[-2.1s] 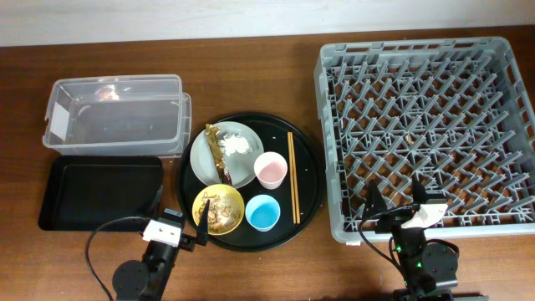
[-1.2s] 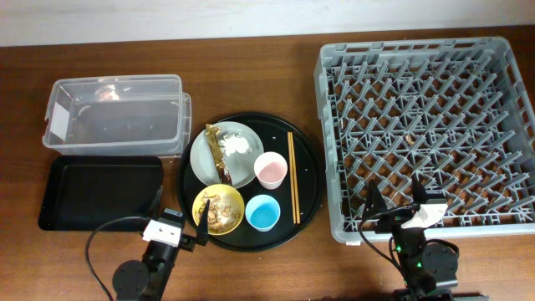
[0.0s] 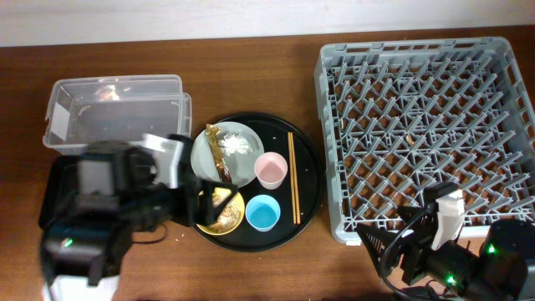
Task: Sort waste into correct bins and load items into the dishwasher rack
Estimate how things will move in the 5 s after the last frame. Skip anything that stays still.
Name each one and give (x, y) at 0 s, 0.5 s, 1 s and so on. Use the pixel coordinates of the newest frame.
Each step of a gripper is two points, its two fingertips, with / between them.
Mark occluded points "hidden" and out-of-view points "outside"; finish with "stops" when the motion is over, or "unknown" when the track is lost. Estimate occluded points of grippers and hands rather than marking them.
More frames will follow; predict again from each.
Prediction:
blue cup: (262, 212) (268, 211) (289, 203) (291, 197) (363, 191) (385, 190) hidden hidden hidden (385, 190) (385, 190)
pink cup: (271, 170) (271, 170) (271, 170) (271, 170) (271, 170) (272, 170) (283, 172) (295, 174) (380, 176) (434, 182) (426, 184)
robot's left gripper: (202, 176)/(235, 185) (253, 200)/(254, 200) (273, 183)/(273, 183) (280, 181)/(281, 184) (229, 171)/(256, 178) (222, 168)/(258, 177) (259, 171)/(259, 171) (301, 165)/(301, 165) (299, 153)/(302, 166) (277, 155)/(294, 164) (230, 191)/(257, 193)
robot's right gripper: (359, 226)/(396, 209) (358, 233)/(396, 218) (332, 229)/(348, 198) (294, 221)/(296, 202) (392, 192)/(416, 197) (363, 179)/(399, 186) (364, 219)/(398, 220) (323, 201)/(332, 165) (337, 204)/(352, 191) (429, 172)/(450, 186) (409, 195)/(448, 210)

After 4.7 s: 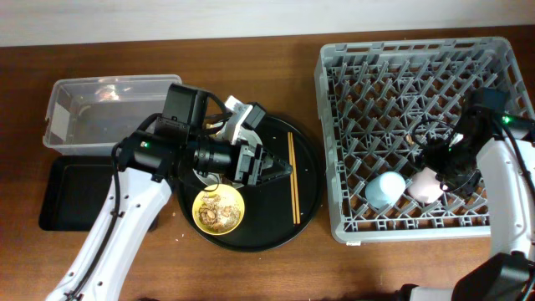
yellow bowl: (218, 209) (221, 210) hidden (174, 193) (150, 183) (152, 186) (182, 202) (205, 213) (216, 216) (227, 219) (229, 219)
gold wrapper: (218, 154) (218, 154) (218, 154) (218, 155) (217, 156) (217, 156) (217, 156) (215, 155) (211, 154) (206, 152) (148, 123)
food scraps: (218, 212) hidden hidden (173, 197) (149, 198) (133, 199) stops
robot's left gripper: (273, 159)/(292, 166) (222, 204)/(243, 204) (232, 206)/(250, 207) (235, 212)/(235, 212) (154, 160)/(154, 160) (135, 164)/(135, 164) (144, 171)/(144, 171) (253, 216)/(253, 216) (203, 147)/(234, 146) (214, 171)/(214, 171) (140, 109)/(140, 109)
robot's right gripper: (420, 169)/(448, 187) (402, 215)/(444, 226) (400, 217)/(441, 228) (400, 217)/(441, 228) (400, 217)/(441, 228) (400, 217)/(441, 228) stops

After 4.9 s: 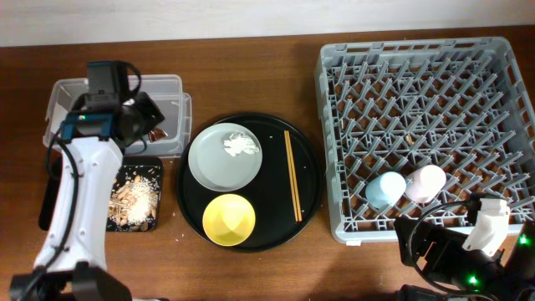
crumpled white tissue: (241, 145) (241, 145) (237, 147) (179, 125) (151, 113) stops
robot's left gripper: (145, 113)/(145, 113) (159, 97)/(187, 87) (238, 145)/(238, 145) (141, 89)/(161, 84) (146, 140)/(193, 141) (107, 157)/(176, 167) (135, 186)/(188, 198) (161, 186)/(206, 201) stops
robot's right gripper: (397, 220)/(438, 231) (397, 220)/(438, 231) (397, 220)/(438, 231) (397, 220)/(438, 231) (396, 220)/(439, 232) (396, 220)/(439, 231) (396, 220)/(439, 232) (396, 220)/(439, 232) (399, 212)/(441, 224) (358, 205)/(391, 194) (244, 221)/(279, 214)

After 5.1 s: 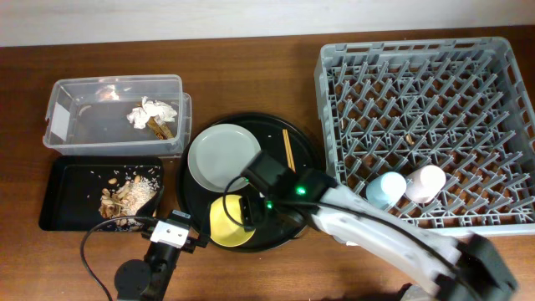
yellow bowl: (231, 220) (287, 185) (344, 150) (400, 115) (394, 125) (390, 131) hidden hidden (395, 131) stops
grey plate: (225, 157) (224, 158) (224, 159) (223, 160) (223, 160) (241, 150) (329, 104) (392, 74) (376, 104) (373, 114) (373, 115)
wooden chopstick: (291, 174) (291, 173) (291, 172) (291, 171) (291, 171) (291, 171) (291, 171) (291, 171) (291, 171) (291, 171) (286, 157)
robot's right gripper: (243, 218)/(272, 214) (282, 201)/(282, 201) (443, 105)/(444, 105) (400, 115)/(412, 110) (306, 135)/(336, 129) (253, 175)/(258, 176) (348, 122)/(348, 122) (416, 93)/(416, 93) (380, 114)/(399, 113) (282, 168)/(291, 166) (286, 183)/(293, 181)

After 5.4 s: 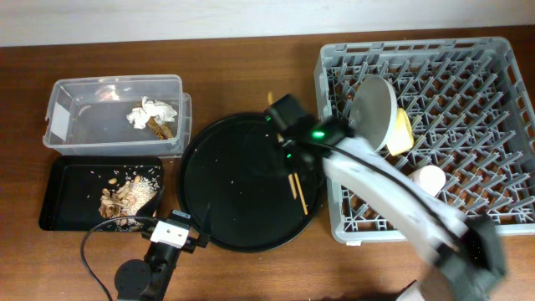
wooden chopstick: (283, 145) (343, 127) (341, 142) stops
wooden chopstick: (294, 171) (294, 171) (295, 173) (320, 137) (334, 128) (338, 136) stops
robot's right gripper: (289, 155)/(290, 155) (333, 145)/(346, 144) (285, 167)/(299, 164) (313, 138)/(313, 138) (335, 139)/(355, 137) (371, 227)/(416, 192) (411, 191)/(469, 187) (374, 186)/(416, 182) stops

